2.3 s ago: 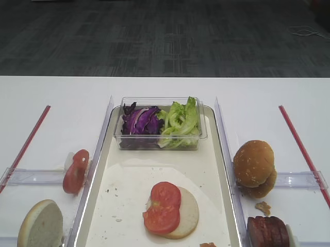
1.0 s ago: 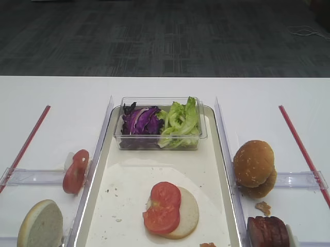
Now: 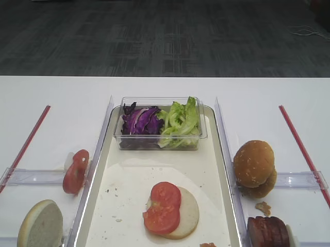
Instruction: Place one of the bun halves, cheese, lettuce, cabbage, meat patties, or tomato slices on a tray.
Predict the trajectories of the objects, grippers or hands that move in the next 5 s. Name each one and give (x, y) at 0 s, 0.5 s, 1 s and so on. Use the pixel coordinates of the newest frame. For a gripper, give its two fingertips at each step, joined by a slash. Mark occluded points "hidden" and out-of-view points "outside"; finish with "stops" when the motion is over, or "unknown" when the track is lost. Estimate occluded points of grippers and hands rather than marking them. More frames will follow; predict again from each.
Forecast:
robot's right gripper: outside outside outside outside (328, 216)/outside (307, 221)/outside (279, 209)/(306, 207) (265, 225)/(290, 221) (254, 229)/(278, 226) (245, 234)/(268, 231) (237, 234)/(259, 232)

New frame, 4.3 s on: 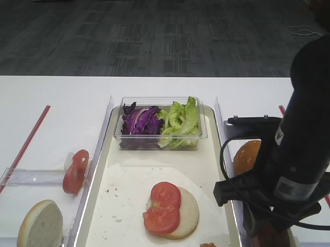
round pink meat slice: (260, 233) (260, 233) (260, 233) (260, 233) (260, 234) (260, 235) (259, 228) (257, 226) (249, 226) (236, 221) (213, 205)
robot's right gripper: (249, 233)/(272, 230) (240, 232)/(263, 230) (237, 239)/(257, 236) (243, 240)/(257, 238) (251, 241)/(260, 240) (253, 242)/(259, 241) (255, 231)/(260, 230) (255, 229)/(260, 228) (246, 234)/(251, 233) (232, 219)/(237, 218) (213, 210)/(218, 209)

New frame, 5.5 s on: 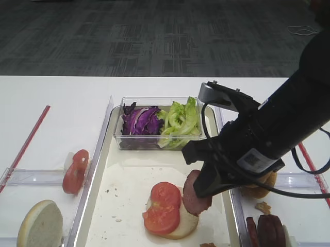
round pink meat slice: (197, 192) (167, 195) (169, 191) (168, 196) (166, 202) (166, 202) (167, 200) (165, 203) (165, 205) (166, 206) (168, 207)
robot's right gripper: (197, 190)/(201, 190) (169, 192)/(173, 193) (173, 188)/(177, 190) (172, 193)/(175, 195) (170, 197)/(173, 200) (170, 200)/(173, 202) (173, 198)/(176, 200) (169, 198)/(172, 201) (167, 197)/(175, 202) (165, 194)/(180, 205) (166, 196)/(181, 207)

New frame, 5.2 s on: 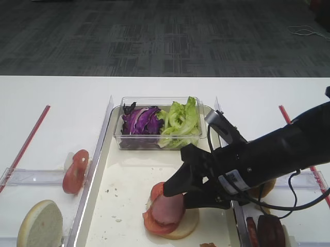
robot's right gripper: (168, 190)/(183, 200) (173, 185)/(189, 194) (171, 183)/(187, 193) (176, 185)/(194, 193) (201, 172)/(221, 175) (224, 145)/(245, 144) (241, 141)/(264, 141) (308, 129)/outside (322, 127)/outside (329, 154)/outside outside

